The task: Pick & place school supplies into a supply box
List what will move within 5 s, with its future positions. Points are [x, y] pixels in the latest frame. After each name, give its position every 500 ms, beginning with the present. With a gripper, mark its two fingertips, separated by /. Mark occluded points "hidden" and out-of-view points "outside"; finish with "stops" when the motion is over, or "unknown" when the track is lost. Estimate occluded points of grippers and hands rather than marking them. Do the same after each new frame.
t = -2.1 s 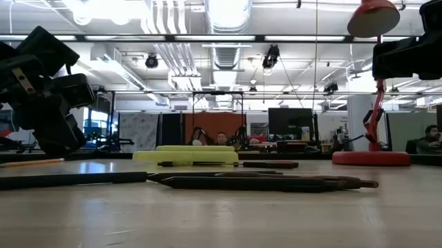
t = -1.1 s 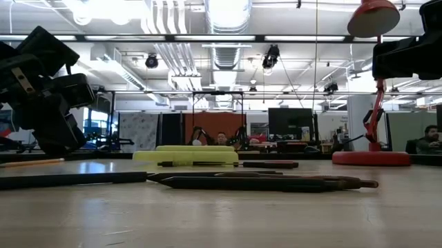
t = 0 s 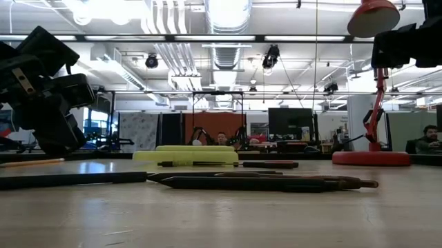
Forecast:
robot's left gripper: [72, 145]/[72, 145] [72, 144]/[72, 144] [72, 144]/[72, 144] [73, 144]/[73, 144] [129, 120]/[129, 120] [152, 55]/[152, 55] [157, 47]/[157, 47] [158, 96]/[158, 96] [153, 120]/[155, 119] [153, 142]/[154, 141] [153, 143]/[154, 143]
robot's right gripper: [379, 41]/[375, 42] [381, 64]/[378, 65] [372, 67]/[369, 68] [344, 37]/[343, 39] outside [314, 33]/[314, 36] [317, 83]/[319, 84] [284, 110]/[288, 113] [243, 124]/[253, 130] [244, 146]/[245, 146] [239, 158]/[242, 159]

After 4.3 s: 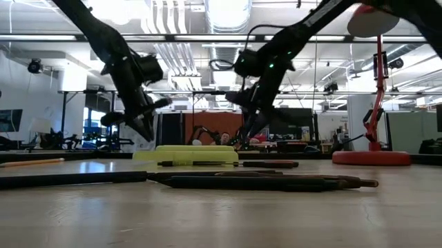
translucent yellow supply box: [185, 156] [184, 155] [183, 155] [183, 155] [185, 152] [187, 150] [188, 142] [168, 118] [211, 117] [222, 139] [221, 154]
black pen: [196, 164] [196, 164] [196, 164] [196, 164] [196, 164] [196, 164] [196, 164] [196, 164] [283, 160] [312, 158] [316, 158]
dark red pen: [266, 165] [266, 165] [266, 165] [266, 165] [266, 165] [266, 165] [266, 165] [266, 165] [335, 164] [340, 164] [331, 164]
robot's left gripper: [150, 140]/[151, 139] [152, 143]/[153, 142] [155, 142]/[157, 142] [154, 144]/[156, 144] [157, 137]/[159, 137] [159, 149]/[160, 148] [155, 151]/[157, 151] [161, 144]/[163, 144] [158, 121]/[160, 121] [136, 97]/[137, 96] [137, 100]/[139, 99]
robot's right gripper: [245, 139]/[249, 140] [240, 154]/[241, 154] [234, 161]/[238, 163] [225, 135]/[229, 138] [239, 150]/[243, 151] [236, 160]/[240, 162] [221, 131]/[225, 133] [198, 89]/[200, 92] [180, 77]/[182, 81] [168, 67]/[171, 72] [249, 101]/[251, 100]

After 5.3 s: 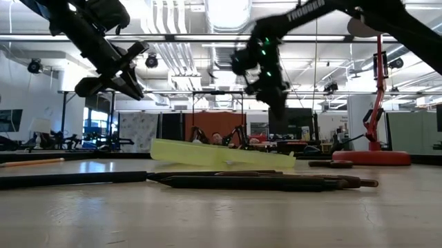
black pen: [316, 158] [316, 158] [317, 157] [318, 157] [320, 156] [286, 139] [230, 112] [194, 106] [191, 132] [188, 158] [188, 158]
robot's left gripper: [140, 98]/[141, 97] [140, 98]/[142, 97] [140, 98]/[142, 97] [140, 98]/[142, 97] [140, 98]/[142, 97] [140, 98]/[142, 97] [132, 118]/[133, 117] [132, 120]/[133, 119] [133, 119]/[134, 118] [137, 116]/[138, 115] [138, 116]/[139, 115]
robot's right gripper: [281, 123]/[283, 121] [319, 146]/[322, 142] [326, 158]/[329, 155] [333, 167]/[336, 165] [333, 166]/[333, 166] [296, 145]/[297, 146] [222, 98]/[223, 99] [180, 131]/[182, 134] [188, 114]/[196, 126] [291, 118]/[283, 118] [334, 150]/[316, 148]

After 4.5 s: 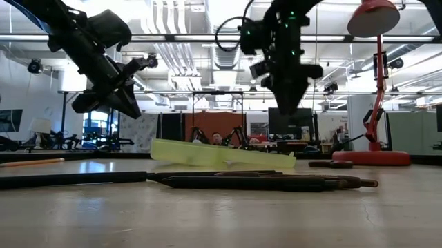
dark red pen: [331, 164] [326, 164] [321, 165] [318, 164] [313, 164] [310, 163] [311, 163] [315, 163] [320, 163] stops
red desk lamp: [373, 83] [373, 83] [373, 83] [373, 83] [373, 83] [373, 83] [374, 83] [379, 83] [384, 83] stops
robot's right gripper: [291, 118]/[283, 118] [334, 150]/[316, 148] [347, 167]/[329, 164] [318, 149]/[302, 146] [322, 164]/[307, 161] [321, 158]/[306, 155] [324, 170]/[309, 166] [322, 176]/[316, 174] [319, 162]/[317, 161] [289, 119]/[289, 119] [330, 152]/[331, 152]

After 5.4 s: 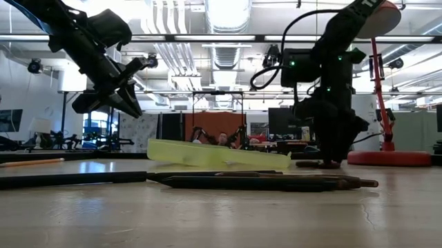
translucent yellow supply box: [218, 154] [210, 155] [202, 155] [194, 155] [192, 156] [209, 156] [214, 156] stops
black pen: [184, 158] [177, 158] [170, 158] [162, 158] [159, 161] [173, 162] [178, 163] stops
dark red pen: [318, 165] [274, 146] [230, 127] [186, 108] [166, 161] [172, 163] [178, 163] stops
orange wooden pencil: [31, 163] [31, 163] [31, 163] [31, 163] [31, 163] [31, 163] [31, 163] [31, 163] [31, 163] [31, 163] [63, 162]
robot's left gripper: [138, 116]/[140, 115] [138, 116]/[139, 115] [134, 113]/[136, 112] [111, 117]/[113, 116] [118, 135]/[119, 134] [144, 149]/[145, 148] [76, 126]/[78, 127] [50, 140]/[53, 141] [44, 129]/[46, 130] [19, 150]/[21, 151] [17, 163]/[19, 164]
robot's right gripper: [332, 175]/[340, 175] [335, 162]/[336, 162] [271, 101]/[271, 101] [189, 119]/[191, 121] [199, 122]/[209, 125] [239, 96]/[246, 96] [249, 108]/[256, 108] [240, 110]/[246, 112] stops

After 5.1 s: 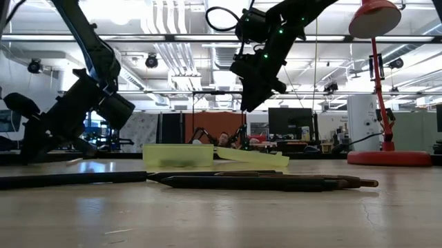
orange wooden pencil: [70, 162] [98, 162] [115, 162] [112, 161] [102, 162] [97, 162] [97, 162] [93, 163] [76, 167] stops
robot's left gripper: [20, 163]/[22, 164] [111, 142]/[113, 142] [127, 145]/[128, 145] [120, 158]/[121, 158] [89, 154]/[91, 154] [103, 120]/[105, 119] [95, 136]/[97, 135] [100, 161]/[102, 161] [94, 139]/[97, 138] [66, 153]/[68, 153] [73, 167]/[75, 167]
robot's right gripper: [242, 111]/[247, 112] [231, 106]/[235, 108] [206, 108]/[209, 109] [180, 101]/[183, 102] [182, 102]/[185, 104] [171, 97]/[172, 98] [135, 101]/[135, 101] [139, 114]/[139, 115] [152, 119]/[152, 119] [152, 113]/[152, 113] [156, 116]/[157, 116]

